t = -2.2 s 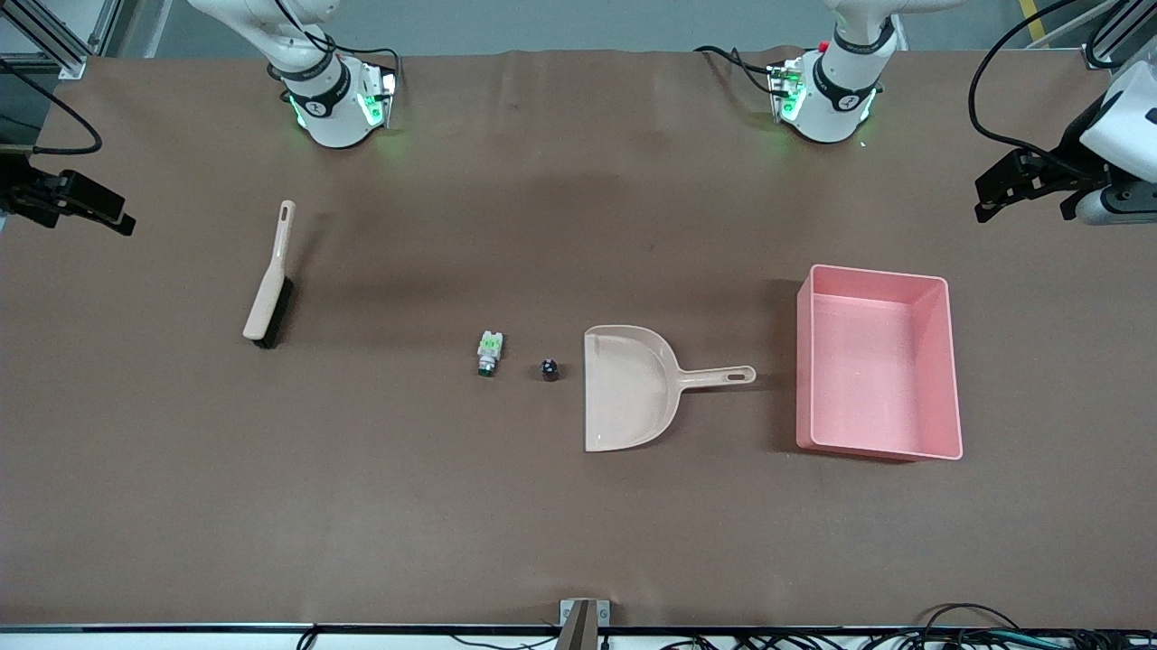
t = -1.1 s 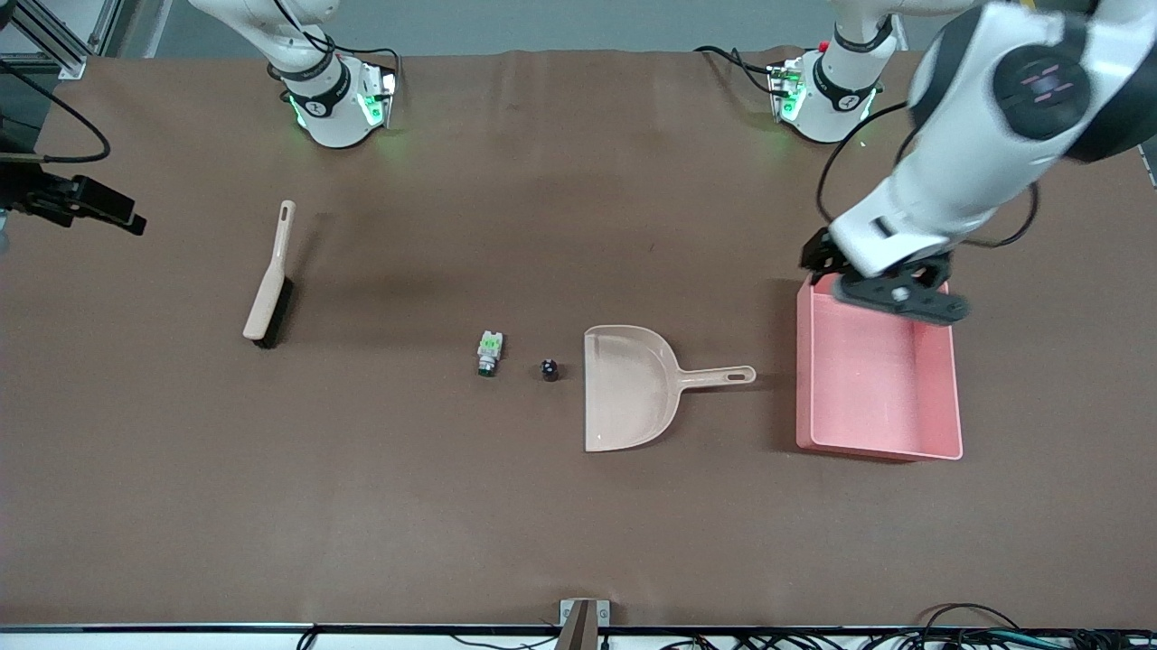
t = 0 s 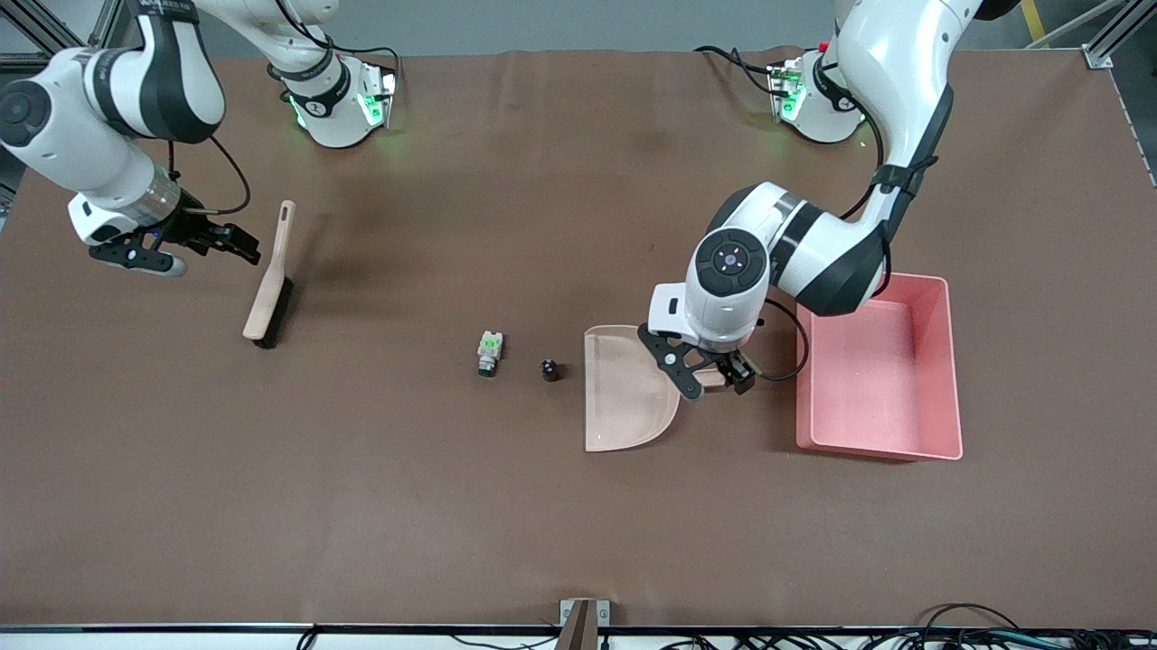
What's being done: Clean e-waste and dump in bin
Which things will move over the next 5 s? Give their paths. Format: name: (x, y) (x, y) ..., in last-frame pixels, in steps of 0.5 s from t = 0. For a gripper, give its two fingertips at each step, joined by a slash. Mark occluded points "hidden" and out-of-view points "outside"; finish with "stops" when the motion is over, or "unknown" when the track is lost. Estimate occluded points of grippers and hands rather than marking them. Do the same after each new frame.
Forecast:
beige hand brush: (273, 280) (273, 280) (273, 280) (273, 280) (280, 280) (278, 280) (279, 281) (307, 290) (335, 299) (360, 308) (374, 318)
robot's left gripper: (694, 340)/(728, 382) (692, 355)/(709, 401) (698, 365)/(707, 407) (696, 366)/(703, 406) (698, 369)/(700, 403) (697, 370)/(699, 401) (696, 372)/(696, 397) (696, 375)/(696, 394) (695, 376)/(695, 393) (694, 368)/(694, 385) (695, 360)/(696, 377)
robot's right gripper: (207, 251)/(254, 259) (238, 263)/(281, 272) (238, 281)/(279, 289) (250, 282)/(287, 289) (264, 285)/(288, 289) (265, 286)/(287, 289) (265, 286)/(284, 290) (264, 295)/(283, 297) (329, 316)/(348, 316) (349, 317)/(368, 318) (359, 329)/(377, 330)

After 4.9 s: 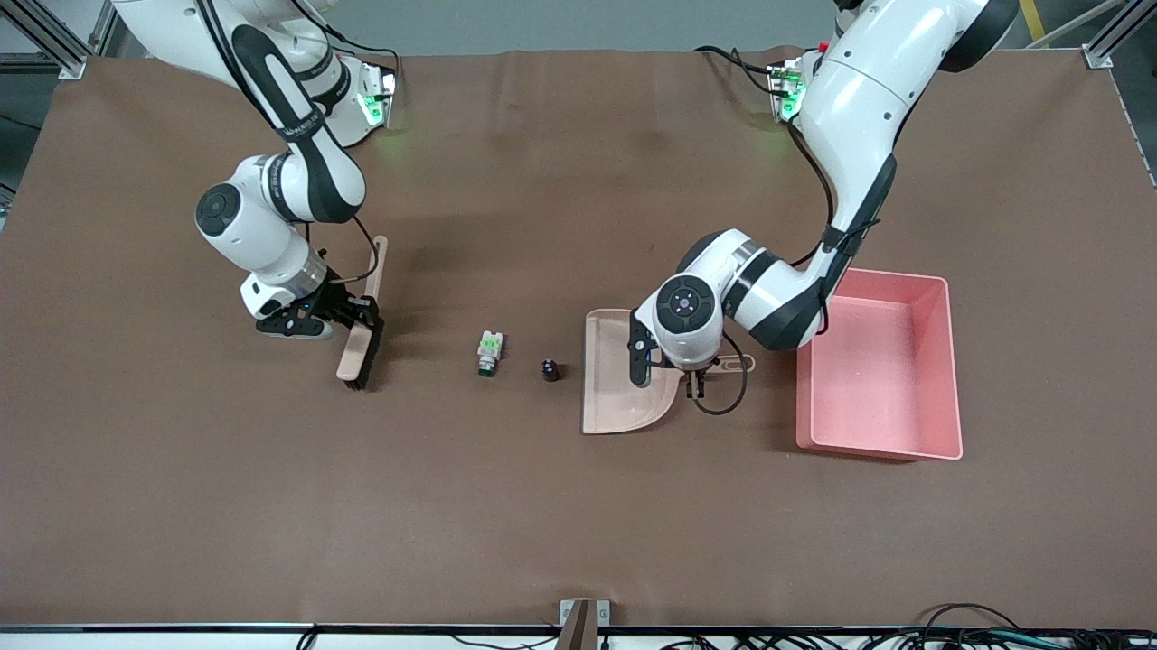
beige hand brush: (365, 318) (414, 320) (462, 323) (497, 321) (530, 320) (590, 321) (607, 318) (580, 318) (547, 319) (395, 323) (282, 315)
beige dustpan: (649, 370) (648, 368) (647, 365) (647, 365) (647, 365) (649, 365) (649, 365) (649, 369) (647, 373) (622, 387) (617, 396)
green and grey push-button switch: (490, 352) (490, 352) (490, 352) (511, 354) (542, 356) (593, 363) (609, 363) (606, 367) (602, 371) (577, 383) (577, 384)
small dark capacitor: (550, 370) (550, 370) (550, 370) (550, 370) (555, 372) (588, 394) (609, 417) (610, 421) (609, 426) (582, 429) (589, 411)
robot's left gripper: (695, 361)/(695, 378) (690, 352)/(692, 370) (690, 351)/(691, 368) (691, 352)/(692, 369) (691, 352)/(693, 369) (692, 352)/(694, 369) (692, 352)/(694, 369) (694, 354)/(697, 371) (692, 358)/(694, 375) (664, 377)/(666, 394) (655, 383)/(657, 400)
robot's right gripper: (355, 326)/(373, 327) (426, 334)/(445, 336) (457, 331)/(475, 333) (486, 330)/(504, 334) (520, 327)/(538, 330) (578, 324)/(597, 329) (597, 320)/(615, 326) (594, 320)/(613, 327) (538, 324)/(558, 330) (372, 330)/(392, 332) (259, 328)/(282, 328)

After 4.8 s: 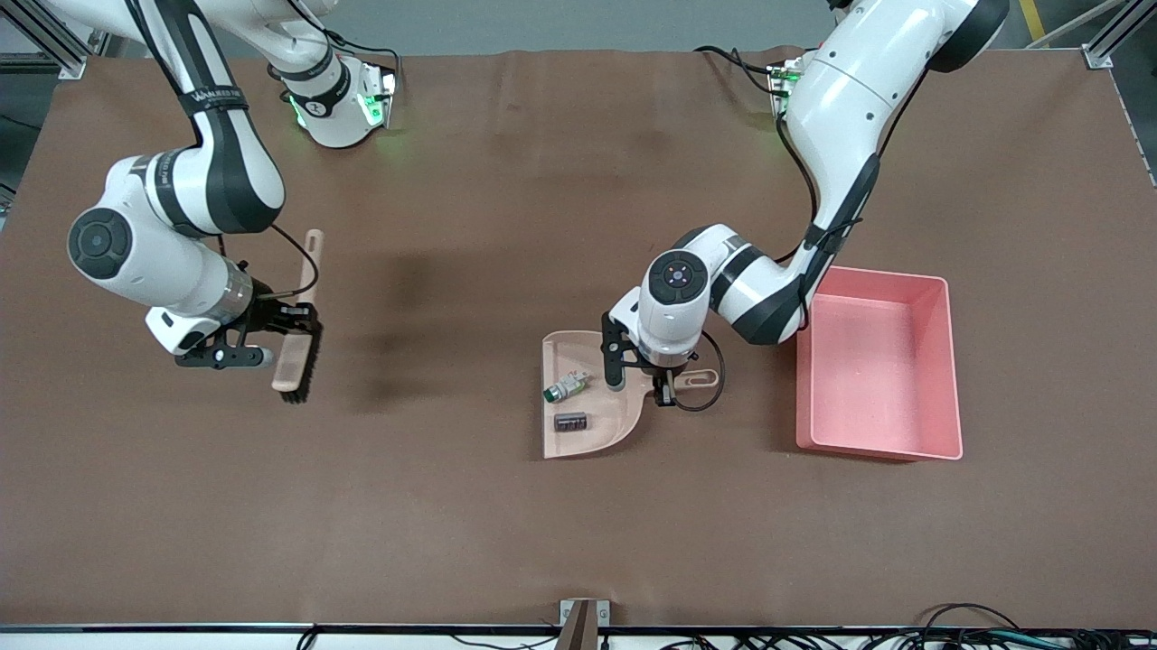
beige hand brush: (302, 321) (257, 308) (242, 299) stops
beige dustpan: (611, 392) (624, 400) (665, 406) (751, 405) (844, 396) (920, 382) (991, 370) (1008, 370) (1020, 376) (982, 393) (840, 408)
green and grey push-button switch: (566, 386) (590, 380) (636, 377) (720, 374) (811, 364) (886, 352) (955, 341) (940, 337) (860, 350) (819, 359) hidden
small dark capacitor: (571, 422) (610, 396) (663, 381) (747, 375) (838, 365) (911, 354) (978, 345) (963, 339) (876, 340) (832, 342) hidden
robot's left gripper: (657, 380)/(659, 396) (664, 389)/(668, 407) (714, 381)/(719, 400) (804, 381)/(811, 401) (933, 367)/(940, 389) (1024, 361)/(1030, 382) (1057, 356)/(1061, 376) (1085, 351)/(1090, 371) (1094, 348)/(1101, 369) (1086, 368)/(1096, 390) (899, 384)/(906, 405)
robot's right gripper: (290, 330)/(312, 329) (237, 316)/(258, 316) (233, 304)/(253, 304) (238, 302)/(258, 303) (222, 300)/(264, 303) (223, 303)/(265, 306) (171, 312)/(218, 316) (117, 295)/(176, 300) (58, 257)/(128, 263) (43, 204)/(120, 207) (85, 215)/(164, 214)

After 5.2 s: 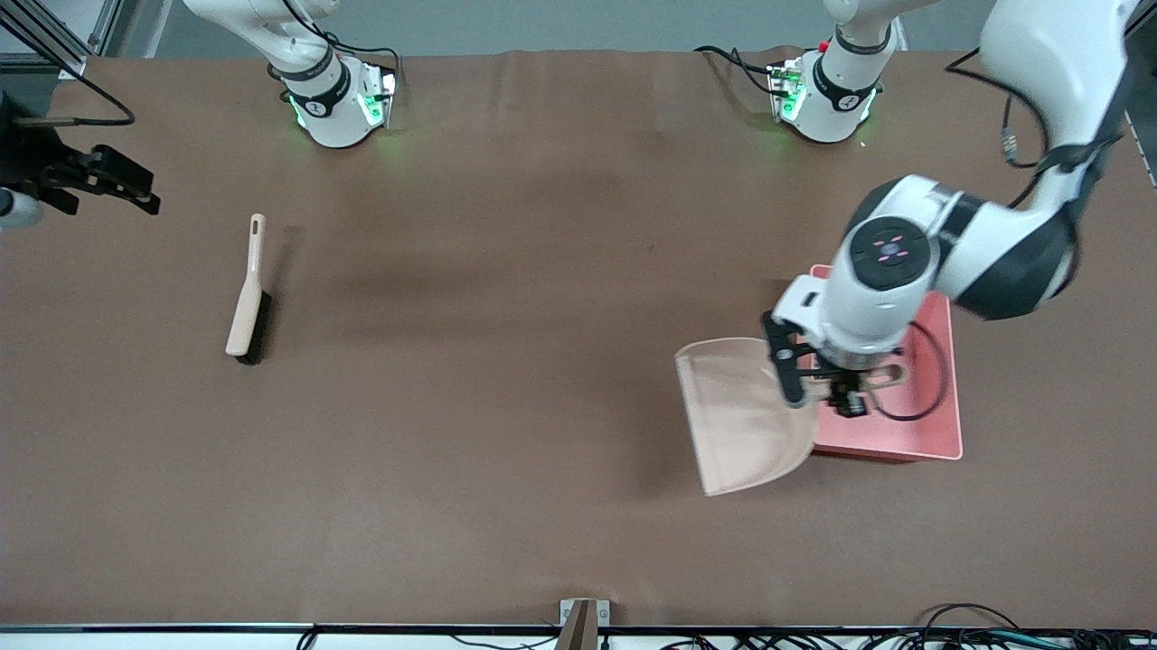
beige dustpan: (768, 412) (668, 404) (652, 391) (636, 379) stops
robot's left gripper: (827, 384)/(834, 404) (719, 377)/(724, 394) (688, 367)/(690, 384) (682, 368)/(683, 385) (681, 367)/(682, 388) (686, 345)/(705, 392) (748, 344)/(802, 381) (855, 337)/(925, 363) (930, 320)/(1012, 335) (984, 242)/(1065, 248) (975, 213)/(1052, 212)
robot's right gripper: (79, 208)/(154, 207) (36, 200)/(110, 203) stops

